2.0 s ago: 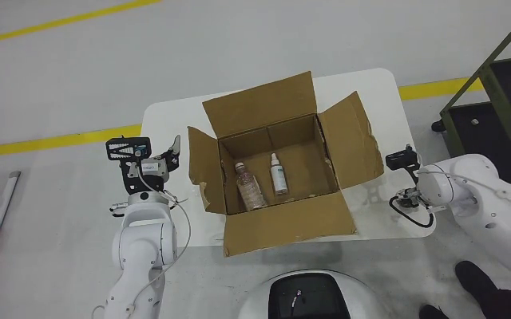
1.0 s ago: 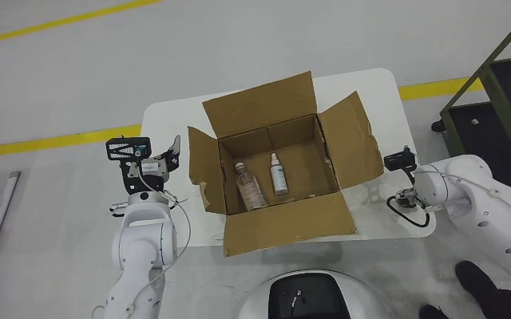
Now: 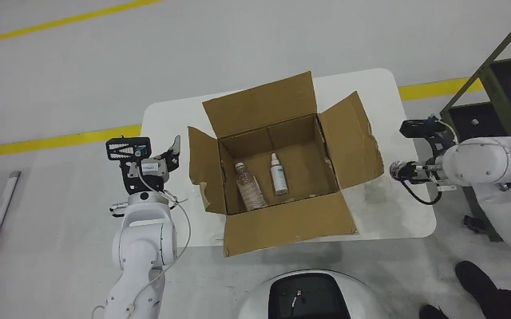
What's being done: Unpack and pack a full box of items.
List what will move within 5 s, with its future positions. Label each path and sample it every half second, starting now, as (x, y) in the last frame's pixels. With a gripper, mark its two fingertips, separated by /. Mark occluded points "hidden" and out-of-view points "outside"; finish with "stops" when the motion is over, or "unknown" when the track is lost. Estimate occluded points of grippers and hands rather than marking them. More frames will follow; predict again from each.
round metal flange: (398, 171) (403, 128) (338, 142) (306, 159) (287, 172) (289, 176) (290, 181) stops
robot's right gripper: (399, 175)/(405, 175) (402, 132)/(404, 134) (338, 147)/(340, 147) (295, 166)/(300, 164) (286, 176)/(291, 172) (288, 179)/(292, 175) (285, 182)/(297, 171) (279, 156)/(288, 151) (355, 78)/(355, 78) (377, 81)/(377, 81) (418, 107)/(418, 107)

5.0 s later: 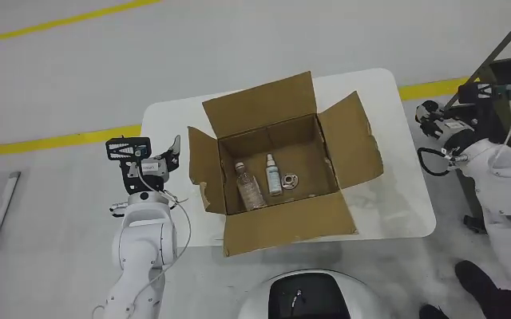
cardboard box: (279, 167) (279, 167) (279, 167) (279, 167) (279, 167) (279, 167) (279, 167) (279, 168) (280, 174) (281, 179) (281, 179)
robot's left gripper: (118, 140)/(182, 138) (118, 140)/(182, 138) (122, 141)/(184, 140) (187, 155)/(193, 156) (228, 155)/(229, 156) (233, 161)/(233, 161) (233, 161)/(234, 161) (233, 159)/(233, 159) (199, 147)/(241, 169) (156, 149)/(211, 163) (158, 149)/(213, 164)
robot's right gripper: (418, 107)/(418, 107) (347, 126)/(347, 126) (306, 155)/(306, 155) (315, 144)/(315, 144) (360, 99)/(360, 99) (343, 78)/(344, 79) (315, 79)/(316, 79) (306, 85)/(306, 85) (303, 96)/(304, 95) (303, 119)/(303, 119) (301, 128)/(302, 127)

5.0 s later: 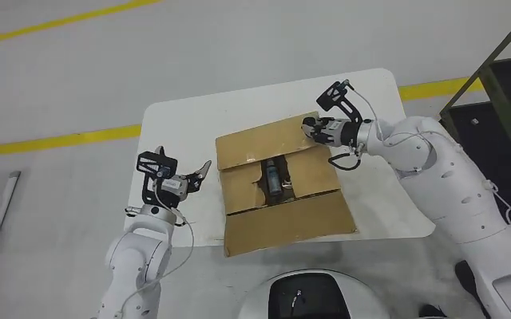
cardboard box: (281, 179) (281, 179) (281, 179) (280, 176) (277, 167) stops
robot's left gripper: (158, 149)/(213, 164) (161, 190)/(204, 220) (196, 210)/(228, 256) (207, 193)/(239, 239) (198, 162)/(237, 200) (200, 161)/(240, 192) (186, 154)/(230, 184) (169, 174)/(213, 194) (185, 172)/(226, 192) (188, 166)/(229, 182) (177, 159)/(217, 169)
robot's right gripper: (301, 128)/(302, 127) (300, 128)/(300, 128) (299, 132)/(299, 132) (301, 136)/(301, 136) (309, 116)/(310, 116) (299, 128)/(300, 128) (293, 140)/(293, 140) stops

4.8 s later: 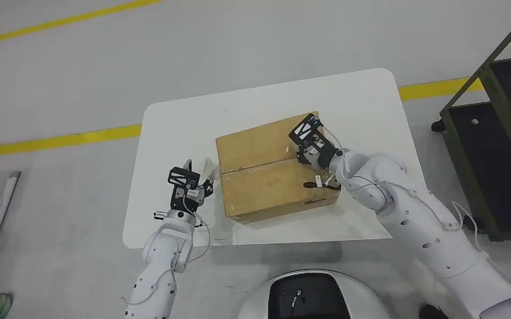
robot's left gripper: (187, 161)/(218, 170) (169, 154)/(218, 165) (164, 127)/(218, 138) (187, 110)/(244, 127) (226, 109)/(279, 136) (255, 104)/(306, 138) (200, 112)/(255, 138) (141, 143)/(201, 155) stops
robot's right gripper: (293, 142)/(293, 141) (292, 141)/(292, 141) (295, 140)/(295, 140) (317, 126)/(317, 126) (365, 109)/(365, 109) (377, 109)/(378, 109) (352, 113)/(371, 110) (355, 102)/(363, 111) (310, 116)/(317, 132) (313, 135)/(320, 140) (314, 139)/(324, 143)

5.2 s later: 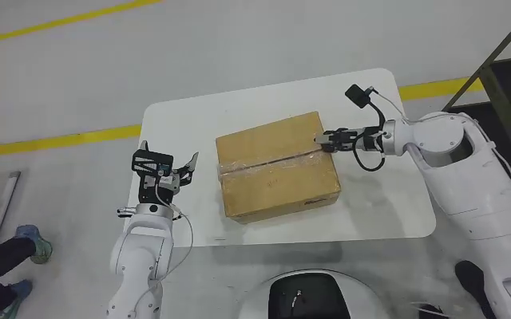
robot's left gripper: (141, 143)/(200, 155) (141, 143)/(200, 155) (141, 143)/(200, 155) (141, 143)/(200, 155) (141, 143)/(200, 155) (174, 141)/(218, 154) (237, 156)/(237, 156) (241, 159)/(241, 159) (240, 161)/(241, 161) (231, 156)/(253, 168) (190, 152)/(240, 171)
robot's right gripper: (313, 140)/(323, 143) (309, 145)/(320, 146) (303, 150)/(314, 149) (310, 152)/(310, 152) (311, 139)/(311, 139) (314, 140)/(315, 140) (316, 140)/(316, 140) (317, 141)/(317, 141) (313, 139)/(325, 138) (328, 103)/(345, 105) (323, 97)/(323, 97)

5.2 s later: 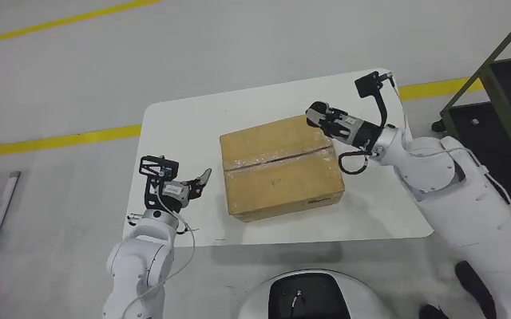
robot's left gripper: (161, 159)/(214, 171) (144, 165)/(199, 174) stops
robot's right gripper: (306, 112)/(306, 112) (302, 120)/(302, 120) (248, 152)/(248, 152) (253, 160)/(254, 160) (282, 154)/(282, 153) (319, 142)/(319, 142) (290, 138)/(290, 138) (260, 150)/(260, 150) (309, 140)/(310, 139) (365, 130)/(366, 130) (329, 144)/(329, 144)

